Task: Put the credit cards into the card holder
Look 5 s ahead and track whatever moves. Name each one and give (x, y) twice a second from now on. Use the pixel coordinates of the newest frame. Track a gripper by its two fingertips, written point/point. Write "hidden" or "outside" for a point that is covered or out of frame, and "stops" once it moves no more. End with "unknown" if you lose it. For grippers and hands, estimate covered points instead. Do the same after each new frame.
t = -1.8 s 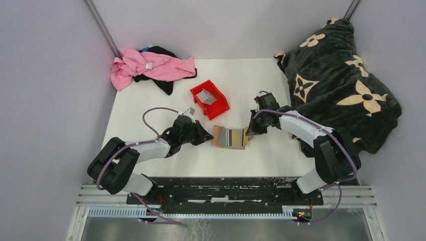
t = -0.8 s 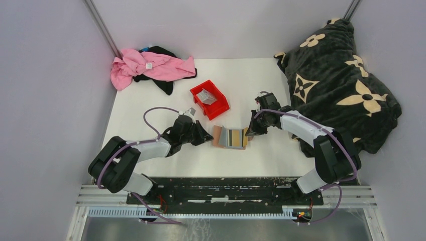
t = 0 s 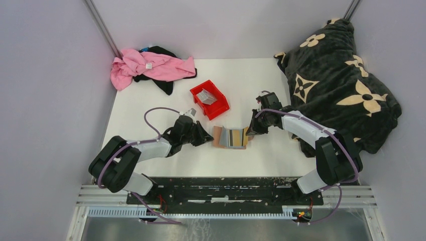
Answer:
gold card with black stripe: (246, 136) (246, 136) (246, 136) (246, 136) (245, 137) (242, 137) (239, 138) (235, 138) (232, 134) (227, 135) (227, 137)
robot's right gripper: (247, 134)/(247, 134) (247, 133)/(247, 133) (248, 133)/(248, 133) (247, 134)/(247, 134) (246, 134)/(246, 134) (244, 135)/(244, 135) (242, 136)/(242, 136) (240, 136)/(240, 136) (234, 129)/(234, 129) (227, 132)/(227, 132) (228, 134)/(228, 134)

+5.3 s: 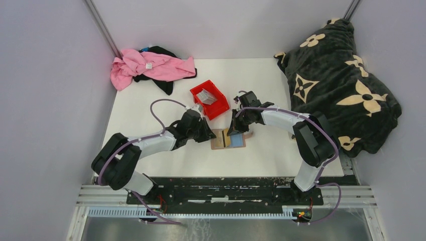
robot's left gripper: (214, 137)/(215, 136) (214, 141)/(215, 141) (214, 141)/(215, 141) (215, 141)/(216, 141) (215, 141)/(215, 141) (215, 141)/(215, 141) (215, 141)/(215, 141) (215, 141)/(216, 141) (215, 141)/(216, 141) (214, 143)/(215, 143) (212, 145)/(213, 145)
robot's right gripper: (228, 134)/(228, 134) (228, 134)/(228, 134) (232, 132)/(232, 132) (232, 132)/(232, 132) (232, 134)/(232, 134) (232, 135)/(232, 135) (232, 135)/(232, 135) (229, 135)/(229, 135) (222, 136)/(228, 137) (219, 138)/(227, 138) (218, 139)/(227, 138)

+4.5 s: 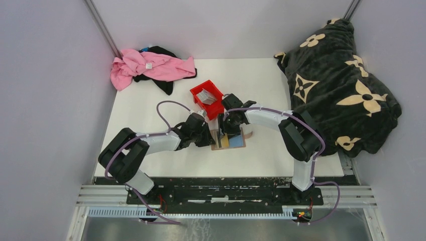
robot's left gripper: (214, 143)/(215, 143) (212, 145)/(212, 145) (211, 147)/(212, 147) (212, 147)/(212, 147) (212, 147)/(213, 147) (213, 147)/(213, 147) (212, 147)/(212, 147) (208, 141)/(210, 141) (199, 117)/(202, 116) (190, 116)/(194, 115) (191, 117)/(194, 116)
robot's right gripper: (219, 138)/(227, 138) (218, 139)/(227, 138) (215, 141)/(226, 139) (215, 141)/(225, 139) (214, 142)/(226, 138) (215, 142)/(225, 139) (213, 142)/(226, 138) (211, 133)/(223, 127) (202, 97)/(215, 92) (203, 98)/(213, 94) (199, 91)/(209, 87)

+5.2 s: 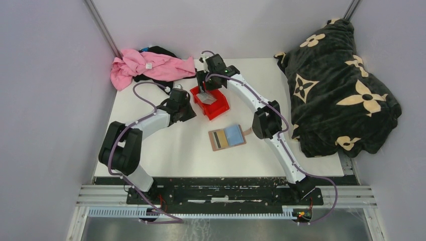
silver card with black stripe: (207, 97) (207, 97) (207, 98) (207, 98) (208, 98) (212, 97) (217, 96) (221, 97) (224, 115) (220, 131) (216, 129)
robot's left gripper: (192, 116)/(195, 114) (194, 115)/(197, 113) (196, 110)/(199, 108) (197, 111)/(200, 110) (197, 109)/(199, 108) (196, 107)/(198, 106) (195, 105)/(197, 104) (191, 100)/(194, 98) (202, 111)/(206, 110) (207, 119)/(212, 119) (209, 126)/(213, 126)
robot's right gripper: (199, 92)/(209, 89) (199, 91)/(205, 90) (199, 94)/(203, 93) (202, 95)/(205, 94) (205, 95)/(206, 94) (208, 92)/(209, 91) (217, 91)/(217, 91) (220, 85)/(220, 85) (224, 106)/(224, 106) (221, 120)/(221, 120) (217, 117)/(217, 117)

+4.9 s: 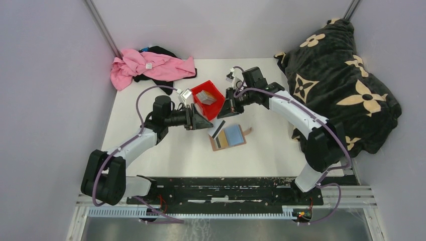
silver card with black stripe: (216, 128) (213, 130) (213, 131) (213, 137) (218, 137) (221, 136) (222, 136) stops
robot's left gripper: (209, 125)/(213, 125) (211, 128)/(213, 128) (212, 129)/(212, 129) (213, 137)/(213, 137) (218, 135)/(218, 135) (222, 134)/(222, 134) stops
robot's right gripper: (218, 117)/(218, 117) (214, 118)/(214, 118) (215, 118)/(215, 118) (225, 118)/(230, 119) (245, 122)/(245, 122) (245, 127)/(245, 127) (244, 132)/(244, 132) stops

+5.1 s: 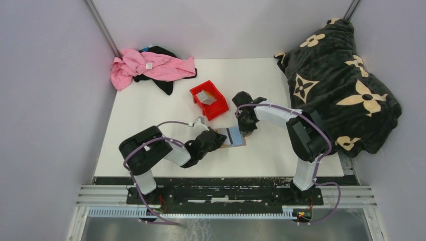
robot's left gripper: (226, 137)/(226, 137) (227, 138)/(227, 138) (229, 139)/(234, 136) (223, 143)/(230, 140) (217, 144)/(224, 141) (214, 143)/(218, 142) (217, 141)/(217, 141) (222, 140)/(222, 140) (223, 139)/(223, 139) (222, 139)/(222, 139) (208, 131)/(216, 131)
robot's right gripper: (243, 135)/(243, 135) (243, 135)/(243, 135) (243, 135)/(243, 135) (241, 136)/(241, 136) (241, 137)/(241, 137) (241, 137)/(241, 137) (240, 137)/(240, 137) (240, 137)/(240, 137) (240, 137)/(240, 137) (240, 137)/(240, 137) (236, 127)/(241, 126)

